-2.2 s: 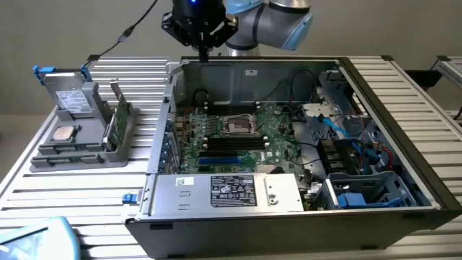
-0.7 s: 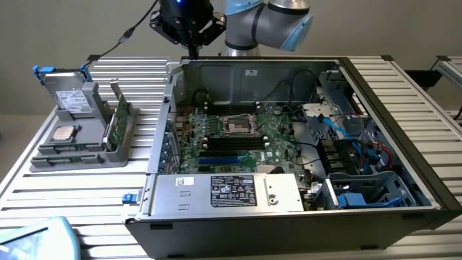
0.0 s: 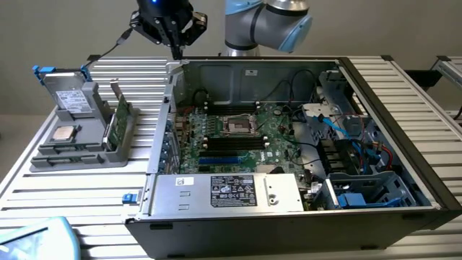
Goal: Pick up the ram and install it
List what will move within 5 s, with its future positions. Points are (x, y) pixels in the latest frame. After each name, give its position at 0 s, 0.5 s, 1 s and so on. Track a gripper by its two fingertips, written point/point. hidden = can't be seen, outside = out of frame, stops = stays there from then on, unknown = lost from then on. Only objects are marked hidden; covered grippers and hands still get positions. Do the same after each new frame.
gripper: (179, 55)/(179, 55) (167, 55)/(167, 55) (156, 55)/(155, 55) (144, 55)/(144, 55) (136, 60)/(135, 60) (126, 66)/(126, 66) (116, 70)/(116, 70) (104, 74)/(104, 74) (92, 77)/(91, 77) (79, 79)/(78, 79) (65, 81)/(65, 81)

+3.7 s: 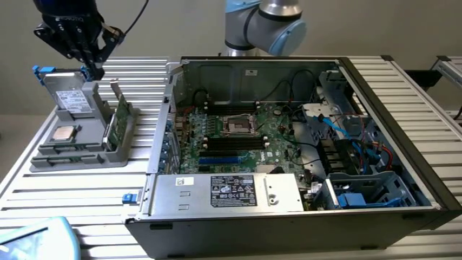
gripper: (99, 75)/(99, 75) (86, 78)/(86, 78) (73, 80)/(73, 80) (60, 82)/(60, 82) (47, 85)/(47, 84) (34, 87)/(34, 86) stops

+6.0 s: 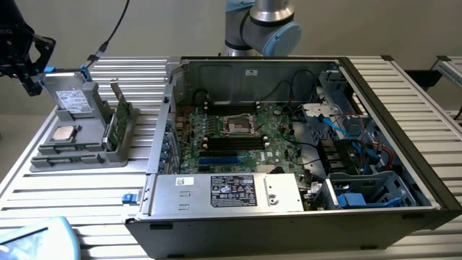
gripper: (36, 90)/(36, 91) (37, 91)/(36, 92) (38, 93)/(37, 93) (39, 94)/(38, 94) (40, 95)/(39, 95) (41, 96)/(40, 96) (42, 97)/(41, 97) (43, 98)/(42, 98) (44, 99)/(44, 99) stops

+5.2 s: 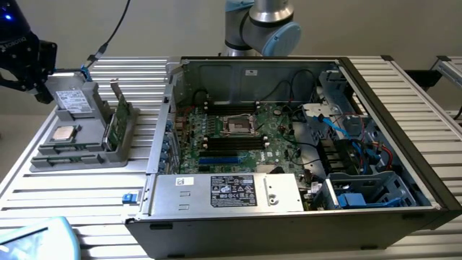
gripper: (46, 99)/(46, 99) (47, 99)/(47, 99) (46, 99)/(46, 99) (43, 99)/(43, 99) (41, 99)/(41, 99) (41, 100)/(40, 100) (40, 100)/(40, 100) (40, 99)/(39, 101) (43, 96)/(36, 104) (45, 98)/(37, 107) (47, 102)/(40, 111)

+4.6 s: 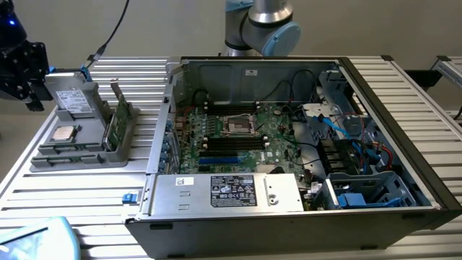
gripper: (46, 99)/(38, 108) (48, 103)/(40, 112) (50, 106)/(43, 115) (52, 109)/(45, 119) (53, 113)/(47, 122) (53, 118)/(48, 127) (54, 122)/(49, 131) (55, 127)/(50, 136) (57, 130)/(52, 140) (58, 134)/(54, 144) (59, 138)/(55, 148)

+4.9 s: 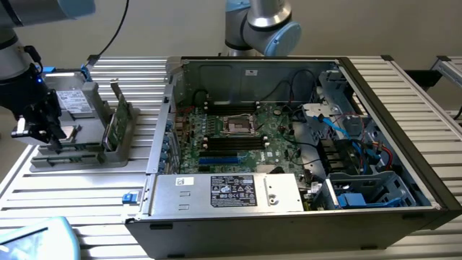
gripper: (59, 137)/(55, 147) (61, 141)/(57, 150) (62, 144)/(59, 154) (64, 147)/(61, 156) (66, 149)/(63, 159) (68, 151)/(65, 161) (70, 154)/(67, 163) (71, 155)/(68, 164) (71, 155)/(68, 164) (70, 156)/(68, 164) (70, 159)/(69, 160)

